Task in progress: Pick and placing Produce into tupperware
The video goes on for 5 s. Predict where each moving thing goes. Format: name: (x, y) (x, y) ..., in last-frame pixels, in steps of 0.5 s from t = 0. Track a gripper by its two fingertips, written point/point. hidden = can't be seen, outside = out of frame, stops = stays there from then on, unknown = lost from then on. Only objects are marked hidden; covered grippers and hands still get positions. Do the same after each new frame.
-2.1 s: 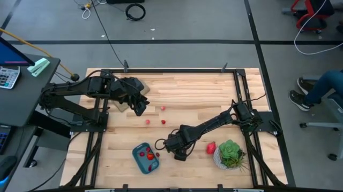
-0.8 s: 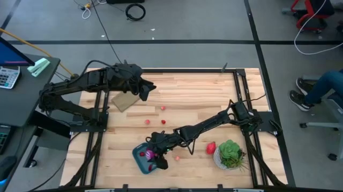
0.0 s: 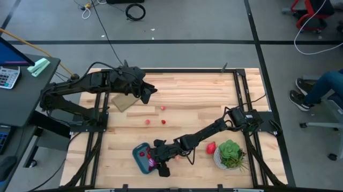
robot's left gripper: (154, 87)/(157, 90) (154, 88)/(157, 92) (142, 100)/(145, 103) (142, 118)/(147, 120) (145, 121)/(149, 123) (148, 122)/(151, 124) (151, 116)/(157, 120) (153, 116)/(158, 119) (154, 117)/(156, 118) (159, 122)/(161, 122) (150, 145)/(150, 147)
robot's right gripper: (150, 169)/(149, 160) (150, 168)/(149, 157) (154, 153)/(154, 143) (177, 132)/(181, 122) (177, 128)/(181, 119) stops

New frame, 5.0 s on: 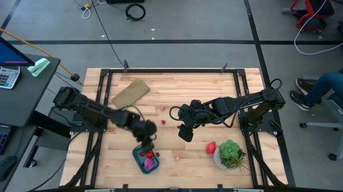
robot's left gripper: (150, 145)/(150, 147) (139, 155)/(140, 158) (149, 144)/(153, 148) (159, 121)/(163, 125) (159, 121)/(163, 126) (161, 116)/(165, 120) (161, 118)/(165, 122) (160, 120)/(163, 124) (161, 122)/(163, 124) (147, 130)/(149, 133) (138, 150)/(140, 154)

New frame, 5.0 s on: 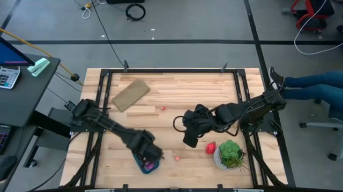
large red fruit: (211, 148) (211, 148) (211, 148) hidden hidden hidden (198, 133) (199, 135) (200, 138) (201, 140) (202, 143)
robot's left gripper: (138, 150)/(140, 154) (137, 154)/(140, 157) (137, 153)/(140, 157) (140, 153)/(144, 159) (156, 151)/(159, 157) (162, 142)/(166, 147) (164, 139)/(168, 143) stops
robot's right gripper: (183, 131)/(187, 121) (190, 136)/(195, 127) (190, 139)/(196, 130) (192, 145)/(197, 135) (208, 151)/(209, 141) (213, 148)/(214, 138) (196, 142)/(197, 134) (198, 147)/(196, 138) (197, 145)/(200, 136) (195, 143)/(201, 136) (200, 150)/(199, 140)

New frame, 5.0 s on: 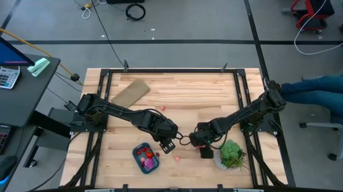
large red fruit: (202, 143) hidden hidden hidden hidden (188, 144) (161, 140) (148, 151) (144, 157) (146, 158) (147, 158)
robot's left gripper: (164, 139)/(167, 144) (164, 139)/(168, 144) (164, 139)/(168, 144) (164, 139)/(168, 144) (164, 139)/(168, 143) (161, 129)/(164, 134) (150, 95)/(153, 99) (142, 90)/(144, 93) (140, 91)/(142, 95) (140, 91)/(142, 95) (147, 93)/(150, 97)
robot's right gripper: (200, 150)/(199, 140) (201, 148)/(196, 138) (203, 150)/(198, 140) (200, 148)/(195, 138) (199, 147)/(197, 138) (186, 150)/(186, 142) (158, 144)/(158, 136) (139, 158)/(140, 149) (142, 161)/(142, 151) (142, 157)/(143, 146) (170, 134)/(173, 123)

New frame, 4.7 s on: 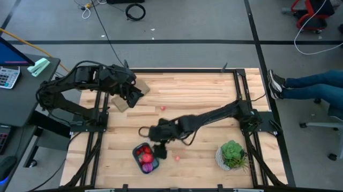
robot's left gripper: (141, 92)/(144, 95) (153, 94)/(157, 99) (157, 103)/(162, 109) (161, 104)/(166, 109) (162, 103)/(166, 108) (162, 104)/(166, 109) (158, 106)/(162, 111) (161, 105)/(166, 110) (162, 106)/(164, 109) (159, 116)/(160, 118) (152, 138)/(153, 139)
robot's right gripper: (152, 148)/(154, 138) (179, 130)/(184, 120) (187, 130)/(191, 120) stops

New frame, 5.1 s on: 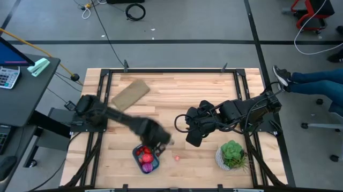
small peach-pink fruit: (177, 158) (177, 158) (177, 158) (177, 158) (177, 158) (177, 158) (177, 158) (177, 157) (161, 150) (146, 148) (149, 162)
robot's left gripper: (149, 144)/(151, 146) (141, 155)/(143, 156) (140, 154)/(144, 156) (139, 152)/(145, 155) (141, 149)/(147, 154) (141, 148)/(147, 153) (141, 148)/(147, 153) (140, 148)/(145, 152) (130, 124)/(135, 127) (125, 110)/(129, 114) (122, 109)/(127, 113)
robot's right gripper: (187, 129)/(191, 119) (186, 129)/(190, 119) (186, 130)/(190, 120) (184, 153)/(186, 142) (180, 159)/(182, 149) (176, 161)/(177, 152) (176, 161)/(177, 152) (177, 158)/(178, 154) (168, 155)/(168, 151) (142, 148)/(142, 144) (150, 167)/(149, 162)

